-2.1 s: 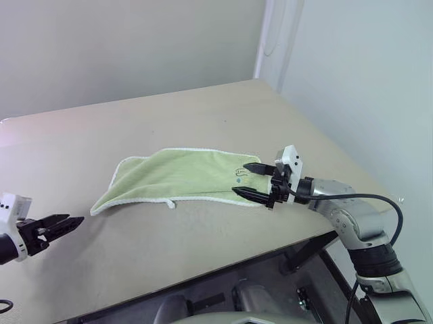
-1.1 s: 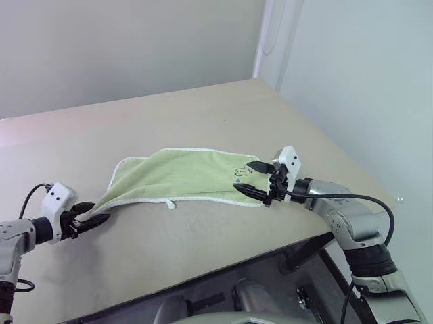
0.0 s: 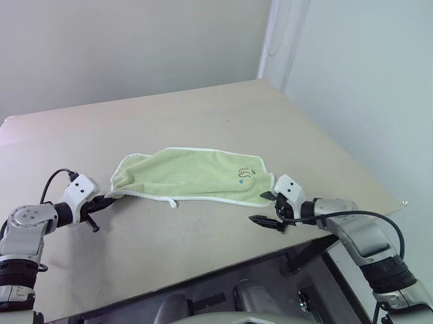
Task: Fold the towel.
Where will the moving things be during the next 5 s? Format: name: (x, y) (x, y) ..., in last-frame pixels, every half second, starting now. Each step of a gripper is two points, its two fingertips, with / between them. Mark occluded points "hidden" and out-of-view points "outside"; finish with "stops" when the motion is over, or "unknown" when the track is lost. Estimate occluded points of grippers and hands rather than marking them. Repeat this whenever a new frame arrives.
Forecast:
light green towel: (191, 176) (191, 175) (194, 156) (194, 124) (183, 114) (177, 180) (176, 199) (178, 196) (180, 191) stops
left gripper: (116, 197)/(116, 199) (117, 197)/(118, 199) (116, 164)/(117, 166) (109, 116)/(110, 118) (89, 119)/(90, 121) (85, 213)/(87, 215) (83, 220)/(85, 222) (95, 201)/(97, 203) (104, 188)/(110, 191) (101, 174)/(123, 182) (127, 155)/(146, 172)
right gripper: (260, 195)/(248, 217) (259, 196)/(254, 207) (261, 152)/(260, 155) (265, 91)/(263, 93) (262, 101)/(261, 103) (262, 183)/(259, 187) (268, 204)/(265, 209) (261, 188)/(259, 191) (252, 170)/(248, 173) (256, 160)/(247, 166) (271, 165)/(267, 160)

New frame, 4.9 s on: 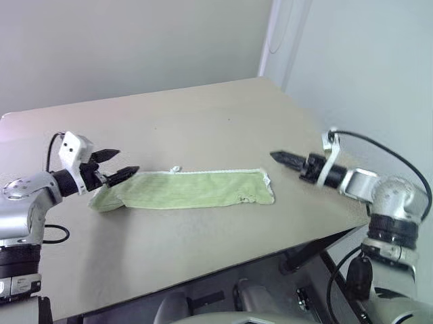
light green towel: (181, 190) (177, 191) (175, 192) (175, 191) (199, 190) (211, 189) (206, 190) (201, 190) stops
left gripper: (120, 151)/(140, 167) (153, 171)/(168, 190) (156, 173)/(170, 193) (156, 171)/(170, 191) (153, 170)/(168, 189) (147, 164)/(163, 182) (145, 162)/(162, 180) (145, 164)/(161, 179) (136, 175)/(152, 184) (128, 191)/(143, 193) (139, 199)/(147, 196)
right gripper: (273, 156)/(269, 153) (260, 201)/(256, 188) (258, 201)/(251, 180) (248, 196)/(243, 177) (275, 186)/(272, 180) (276, 177)/(275, 179) (238, 179)/(236, 182) (217, 175)/(210, 183) (219, 162)/(203, 178) (221, 175)/(206, 192) (224, 174)/(209, 189)

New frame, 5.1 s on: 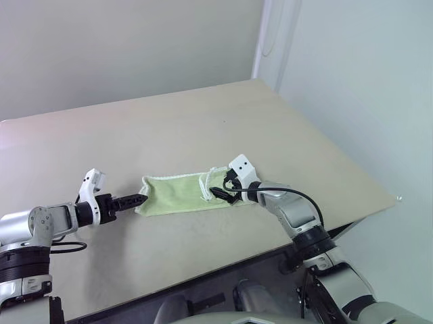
light green towel: (200, 191) (204, 190) (199, 190) (179, 188) (204, 184) (214, 187) (216, 188) stops
left gripper: (141, 200)/(148, 197) (153, 200)/(156, 198) (147, 202)/(149, 200) (120, 193)/(122, 192) (183, 165)/(185, 163) (223, 178)/(225, 178) (210, 170)/(215, 177) (191, 157)/(200, 174) (193, 161)/(203, 183) (202, 173)/(211, 196) (193, 168)/(200, 192)
right gripper: (224, 173)/(209, 188) (228, 173)/(213, 186) (229, 174)/(214, 188) (227, 161)/(210, 178) (253, 152)/(233, 161) (275, 159)/(254, 166) (259, 156)/(238, 165) (237, 148)/(218, 161) (221, 165)/(204, 181) (220, 182)/(205, 199) (216, 182)/(206, 206)

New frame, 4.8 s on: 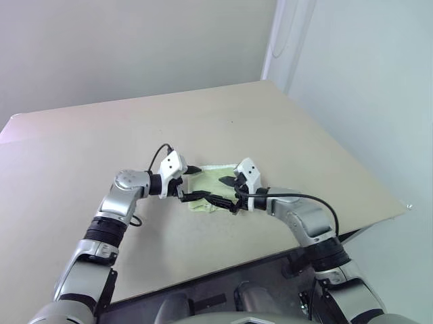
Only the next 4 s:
light green towel: (219, 189) (219, 189) (219, 189) (219, 188) (215, 182) (249, 140) (258, 168) (255, 174) (253, 179)
left gripper: (202, 170)/(211, 193) (180, 168)/(186, 195) (164, 180)/(172, 208) (162, 182)/(171, 209) (164, 177)/(174, 202) (164, 171)/(174, 196) (167, 173)/(177, 198) (164, 173)/(174, 196) (162, 174)/(173, 196)
right gripper: (219, 179)/(204, 196) (214, 185)/(208, 216) (215, 189)/(211, 216) (217, 191)/(217, 205) (218, 183)/(215, 189) (252, 134)/(249, 137) (261, 165)/(259, 169) (255, 156)/(247, 168) (250, 144)/(237, 162)

